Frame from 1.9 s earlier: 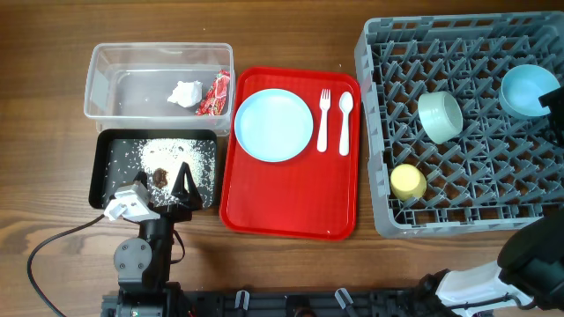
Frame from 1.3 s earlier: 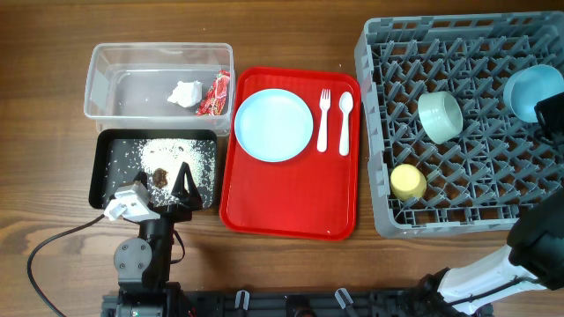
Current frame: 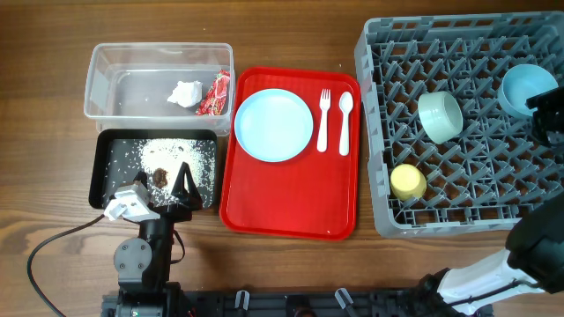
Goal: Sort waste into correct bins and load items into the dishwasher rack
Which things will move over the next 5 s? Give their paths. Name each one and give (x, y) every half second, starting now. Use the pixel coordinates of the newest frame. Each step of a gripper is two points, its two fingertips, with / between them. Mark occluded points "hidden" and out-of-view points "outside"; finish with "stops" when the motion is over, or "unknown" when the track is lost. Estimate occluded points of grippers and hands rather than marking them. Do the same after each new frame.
light blue bowl: (527, 91) (537, 86) (550, 69) (561, 48) hidden (529, 106) (494, 114) (486, 115) stops
light blue plate: (273, 125) (273, 125) (273, 125) (273, 125) (273, 125) (273, 125) (273, 125) (273, 125) (273, 125) (275, 141) (386, 68)
robot's right gripper: (530, 104)/(537, 125) (533, 118)/(533, 118) outside outside outside (541, 101)/(542, 101) (478, 80)/(498, 76) (308, 139)/(334, 127) (301, 139)/(319, 144) (313, 156)/(313, 156) (416, 75)/(416, 75)

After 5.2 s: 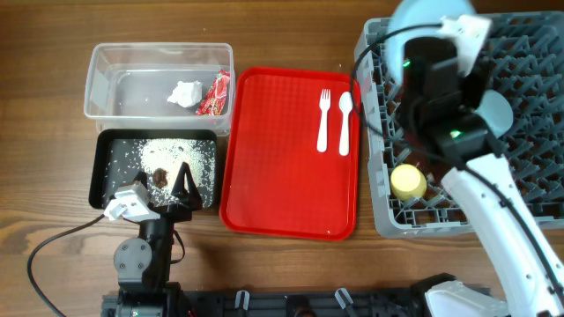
light blue plate: (431, 39) (435, 35) (425, 47) (420, 54) stops
robot's right gripper: (483, 45)/(483, 45) (461, 35)/(461, 35) (398, 43)/(428, 29) (295, 118)/(325, 112) (321, 117)/(340, 120) (324, 121)/(332, 121) (327, 119)/(333, 119) (312, 121)/(326, 120) (323, 132)/(326, 132) (331, 108)/(336, 107) (391, 99)/(398, 99)

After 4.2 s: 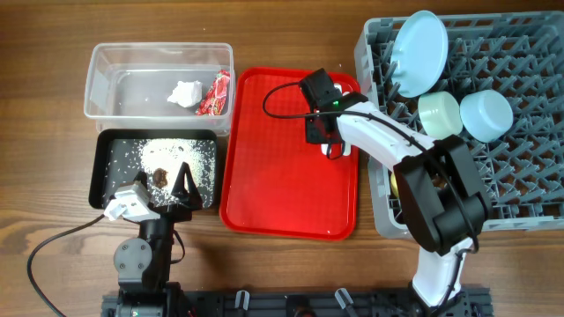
white plastic fork: (327, 123) hidden hidden hidden (388, 111) stops
white plastic spoon: (345, 123) (345, 123) (345, 123) (345, 123) (343, 124) (336, 123) (352, 120) (391, 116) stops
robot's right gripper: (324, 133)/(328, 133) (368, 88)/(373, 88) (373, 105)/(394, 102) (322, 119)/(343, 117) (333, 124)/(353, 123) (331, 128)/(335, 128) (347, 93)/(351, 93) (384, 91)/(405, 90) (376, 104)/(433, 93) (412, 134)/(470, 134) (431, 165)/(462, 187)

